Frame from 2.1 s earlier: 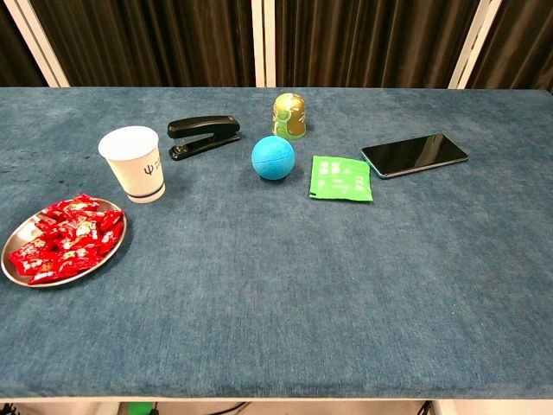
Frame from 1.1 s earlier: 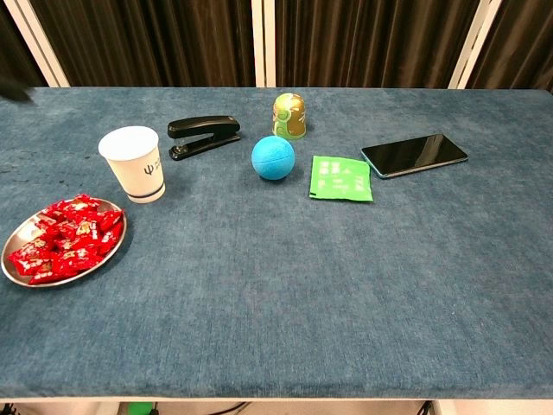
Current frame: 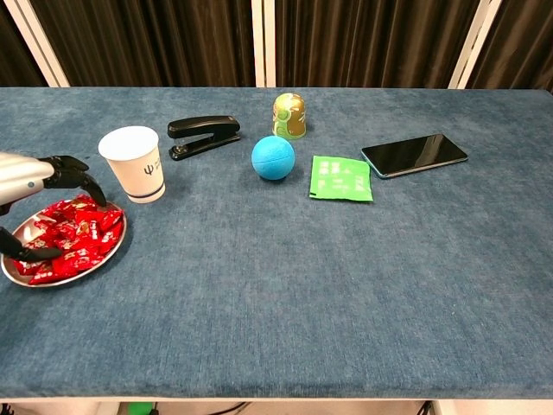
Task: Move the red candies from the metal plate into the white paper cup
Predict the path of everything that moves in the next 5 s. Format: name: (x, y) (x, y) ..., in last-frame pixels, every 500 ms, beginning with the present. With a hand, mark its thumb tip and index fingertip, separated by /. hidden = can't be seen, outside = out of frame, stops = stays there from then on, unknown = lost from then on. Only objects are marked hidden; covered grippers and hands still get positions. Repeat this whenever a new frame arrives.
red wrapped candy: (63, 230) (59, 235) (59, 236) (65, 226) (66, 207) (71, 160) (108, 113) hidden hidden hidden hidden
red wrapped candy: (87, 229) (86, 232) (87, 235) (92, 235) (98, 236) (108, 235) stops
red wrapped candy: (50, 227) (41, 227) stops
five-fingered robot hand: (61, 252)/(105, 205) (62, 254)/(92, 214) (66, 252)/(87, 219) (77, 236)/(80, 216) (75, 213)/(70, 203) (78, 167)/(71, 156) (116, 124)/(110, 114) (127, 137)/(131, 128) (103, 142)/(118, 125) (47, 200)/(73, 155) (79, 243)/(114, 193)

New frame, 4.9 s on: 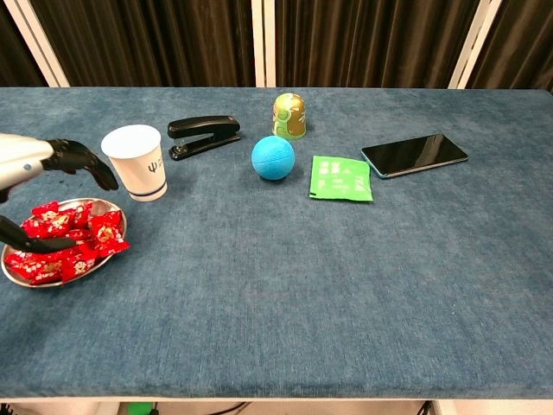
red wrapped candy: (108, 235) (108, 235) (108, 235) (95, 227) (67, 206) (49, 112) (113, 128) hidden hidden hidden hidden
five-fingered robot hand: (75, 242)/(110, 189) (95, 248)/(133, 207) (97, 243)/(123, 219) (88, 233)/(107, 216) (63, 211)/(76, 195) (47, 118)/(55, 100) (112, 132)/(119, 118) (96, 138)/(113, 104) (22, 220)/(32, 172) (34, 273)/(52, 228) (64, 279)/(73, 246)

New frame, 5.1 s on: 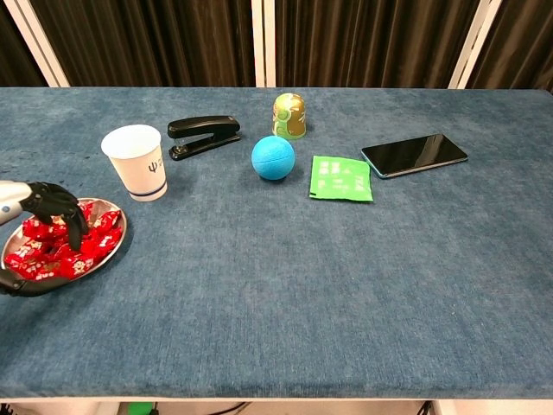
red wrapped candy: (78, 266) (76, 264) (73, 262) (56, 226) (29, 168) (91, 114) (120, 124) hidden hidden hidden hidden
five-fingered robot hand: (69, 279)/(75, 249) (79, 272)/(79, 254) (79, 268)/(74, 257) (60, 233)/(52, 223) (29, 176)/(22, 165) (92, 120)/(85, 111) (124, 133)/(126, 121) (96, 145)/(114, 120) (29, 189)/(50, 153) (4, 241)/(23, 207) (15, 245)/(35, 219)

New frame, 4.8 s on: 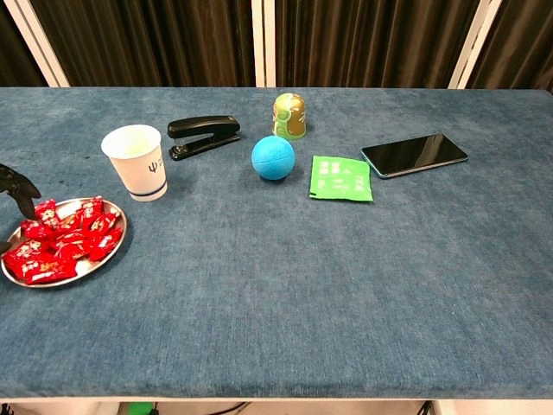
red wrapped candy: (39, 230) (39, 230) (37, 234) (33, 234) (17, 201) (67, 114) (108, 126) hidden hidden hidden hidden
five-fingered robot hand: (10, 246)/(32, 218) (22, 244)/(39, 220) (27, 246)/(39, 227) (33, 241)/(35, 228) (15, 208)/(17, 194) (64, 120)/(65, 106) (107, 132)/(108, 119) (118, 136)/(133, 109) (51, 170)/(78, 133) (10, 208)/(44, 169) (31, 230)/(63, 198)

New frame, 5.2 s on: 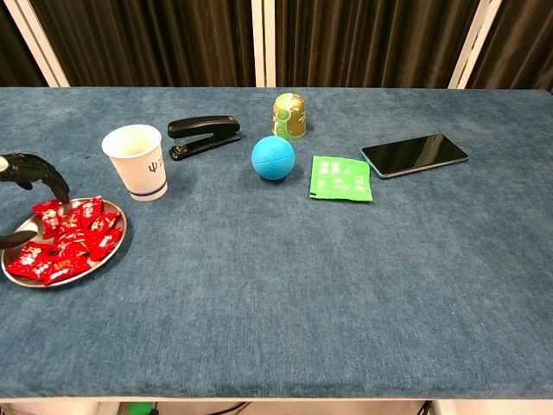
red wrapped candy: (49, 218) (49, 218) (48, 219) (42, 222) (35, 201) (33, 134) (97, 118) (126, 140) (133, 153) stops
five-fingered robot hand: (36, 233)/(67, 202) (39, 233)/(65, 207) (42, 233)/(60, 214) (43, 231)/(52, 217) (35, 208)/(42, 194) (32, 142)/(38, 125) (98, 126)/(104, 110) (110, 139)/(122, 119) (66, 158)/(92, 124) (10, 240)/(34, 203) (52, 249)/(76, 219)

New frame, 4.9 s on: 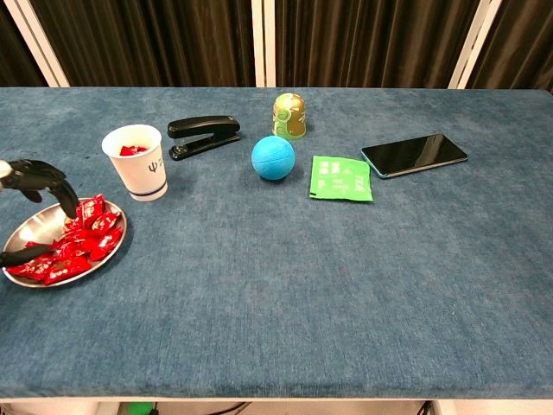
red wrapped candy: (73, 249) (74, 249) (74, 250) (74, 247) (51, 192) (96, 134) (127, 148) (130, 154) stops
five-fingered robot hand: (49, 247)/(73, 217) (63, 256)/(84, 228) (71, 257)/(82, 240) (70, 253)/(76, 240) (48, 198)/(54, 183) (94, 139)/(98, 127) (122, 138)/(133, 124) (69, 150)/(93, 121) (30, 209)/(51, 184) (53, 237)/(69, 217) (64, 244)/(77, 225)

